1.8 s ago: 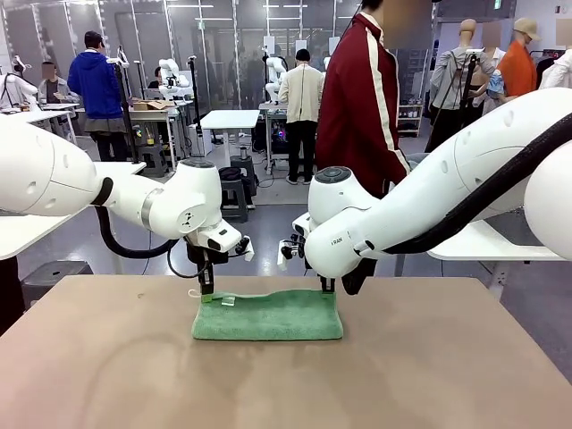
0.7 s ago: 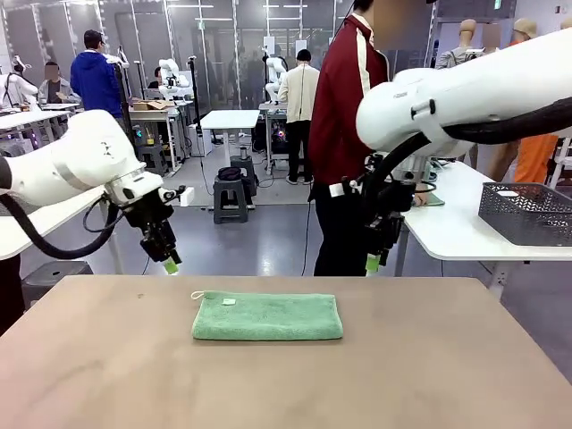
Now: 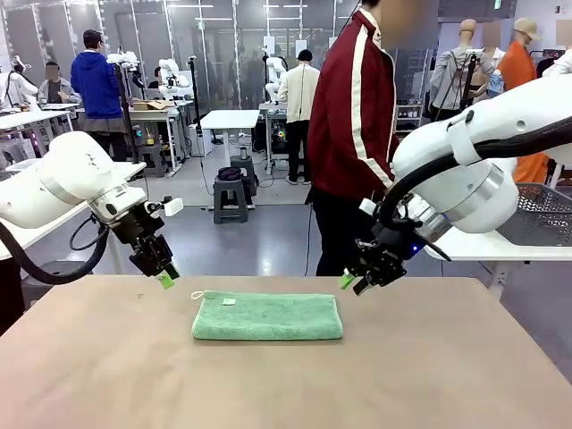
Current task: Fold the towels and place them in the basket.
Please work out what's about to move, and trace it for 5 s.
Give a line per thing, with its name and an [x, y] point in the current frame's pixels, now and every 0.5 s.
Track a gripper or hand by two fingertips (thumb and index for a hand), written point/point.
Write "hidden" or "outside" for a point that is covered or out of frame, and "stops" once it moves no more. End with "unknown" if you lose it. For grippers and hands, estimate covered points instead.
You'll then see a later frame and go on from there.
robot's left gripper: [169, 287]/[175, 278] [179, 277]/[183, 269] [173, 275]/[179, 262] [164, 275]/[170, 258] stops
robot's right gripper: [356, 291]/[342, 284] [356, 290]/[342, 284] [353, 283]/[335, 274] [350, 288]/[319, 271] [354, 300]/[319, 286] [342, 310]/[306, 301] [343, 313]/[307, 305] [340, 317]/[305, 310] [346, 319]/[311, 312] [342, 324]/[316, 319] [340, 323]/[319, 320]

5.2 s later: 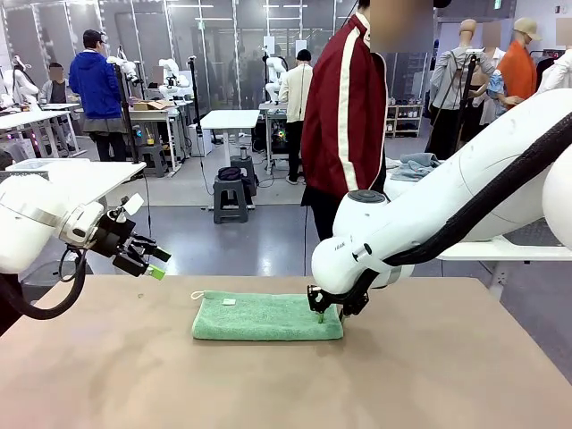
green towel: [267, 316] [267, 316] [268, 317] [285, 315] [283, 315] [280, 315] [269, 322] [263, 325] [261, 326] stops
grey-blue towel: [415, 170] [415, 170] [415, 170] [415, 170] hidden hidden hidden hidden hidden [416, 130] hidden
hand on the right: outside outside outside outside outside outside [397, 162]/[400, 167] outside [401, 124]/[405, 129] [411, 105]/[414, 112] [408, 117]/[411, 125]
robot's right gripper: [337, 322]/[323, 320] [332, 321]/[328, 320] [330, 320]/[329, 320] [347, 308]/[345, 307] [349, 285]/[347, 285] [325, 271]/[323, 271] [284, 291]/[282, 291] [259, 301]/[257, 300] [242, 307]/[240, 307] [242, 302]/[230, 295] [256, 288]/[242, 279]

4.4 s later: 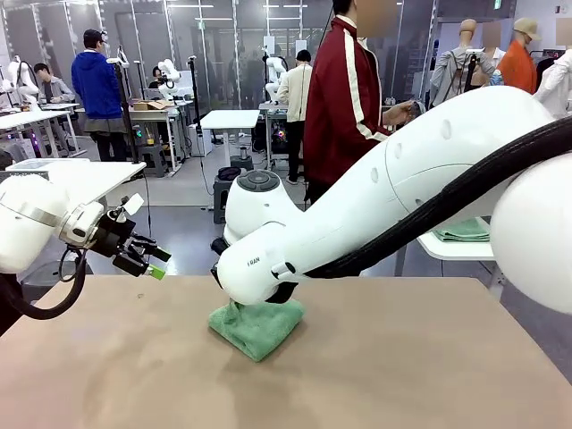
grey-blue towel: [416, 130] hidden hidden hidden hidden hidden hidden [411, 184] stops
hand on the right: [412, 103]/[415, 110] [409, 114]/[411, 122] [405, 126]/[408, 135] [419, 136]/[415, 143] [415, 136]/[414, 146] outside outside outside outside outside outside
robot's right gripper: [242, 303]/[230, 296] [252, 293]/[238, 284] [300, 298]/[282, 291] [332, 302]/[312, 296] [330, 303]/[310, 297] [330, 302]/[311, 297] [319, 332]/[299, 323] [292, 343]/[275, 330] [283, 339]/[268, 326] [284, 339]/[269, 328] [287, 342]/[272, 331]

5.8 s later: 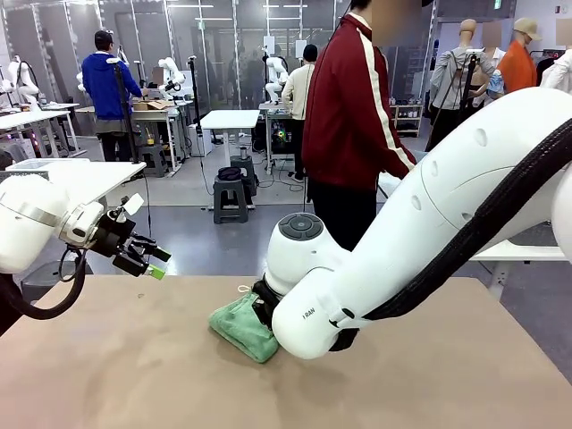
green towel: [256, 324] [256, 324] [257, 323] [291, 308] [329, 296] [356, 291] [378, 288] [386, 289] [408, 292] [442, 294] [451, 296]
grey-blue towel: [408, 186] hidden hidden hidden hidden [449, 177] hidden hidden hidden hidden [458, 221]
hand on the left: outside outside outside [426, 198]/[423, 211] outside outside outside outside outside [391, 222]/[393, 233] [354, 245]/[361, 252]
hand on the right: outside outside outside outside outside [442, 162]/[450, 163] outside outside outside [408, 176]/[415, 177] [410, 176]/[417, 173]
robot's right gripper: [276, 337]/[276, 337] [277, 337]/[275, 336] [277, 337]/[275, 336] [318, 310]/[316, 309] [353, 304]/[352, 303] [382, 293]/[380, 293] [411, 286]/[410, 286] [408, 287]/[406, 287] [439, 289]/[437, 289] [474, 294]/[472, 294] [489, 290]/[474, 293]

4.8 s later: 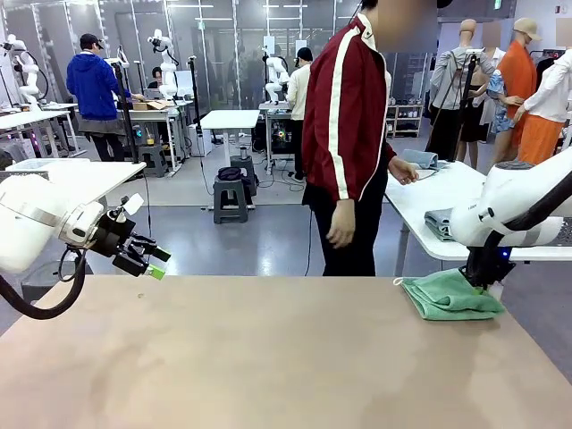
light blue towel: [420, 160] [420, 160] [420, 160] [424, 159] [406, 163] [344, 179] [282, 194] [271, 227] [265, 240] [263, 339] [267, 357]
hand on the left: [329, 237]/[336, 248] [364, 255]/[370, 259] [359, 251]/[365, 255] [350, 229]/[357, 233] [327, 212]/[332, 217] [306, 187]/[305, 193] [284, 162]/[277, 168] [239, 191]/[235, 199] [204, 166]/[197, 179] [203, 240]/[196, 258] [215, 292]/[209, 307]
hand on the right: [410, 180]/[418, 178] [403, 165]/[409, 162] [405, 151]/[412, 148] [429, 149]/[440, 147] [412, 147]/[420, 149] [347, 152]/[355, 156] [282, 156]/[289, 163] [298, 191]/[301, 200] [327, 169]/[327, 179] [342, 245]/[338, 263] [330, 285]/[329, 299]
robot's right gripper: [485, 293]/[476, 295] [493, 284]/[470, 288] [534, 238]/[508, 239] [555, 204]/[529, 197] stops

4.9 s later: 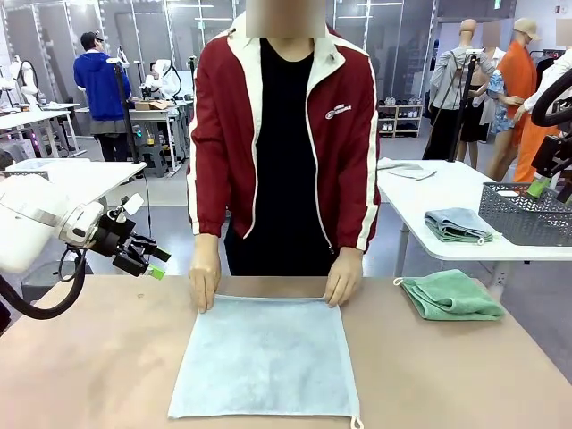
hand on the left: [214, 293]/[209, 308] [219, 288]/[211, 302] [228, 250]/[233, 261] [231, 273]/[228, 282] [260, 260]/[255, 265] [315, 248]/[317, 251] [358, 249]/[364, 250] outside outside outside outside
hand on the right: [330, 287]/[326, 302] [332, 275]/[341, 288] [355, 238]/[365, 246] [339, 225]/[345, 233] [358, 210]/[362, 219] outside outside outside outside outside outside
robot's left gripper: [162, 276]/[168, 258] [162, 276]/[168, 258] [162, 276]/[168, 258] [156, 256]/[162, 237] [141, 231]/[149, 205] [134, 237]/[148, 207] [128, 251]/[143, 221] [117, 263]/[132, 231] [119, 291]/[137, 256] [117, 289]/[135, 255] [120, 297]/[139, 261]
robot's right gripper: [556, 204]/[530, 196] [556, 204]/[530, 196] [556, 204]/[530, 196] [540, 173]/[518, 170] [470, 149]/[461, 159] [383, 184]/[384, 210] [373, 234]/[382, 264] [378, 262]/[392, 289] [371, 256]/[383, 281] stops

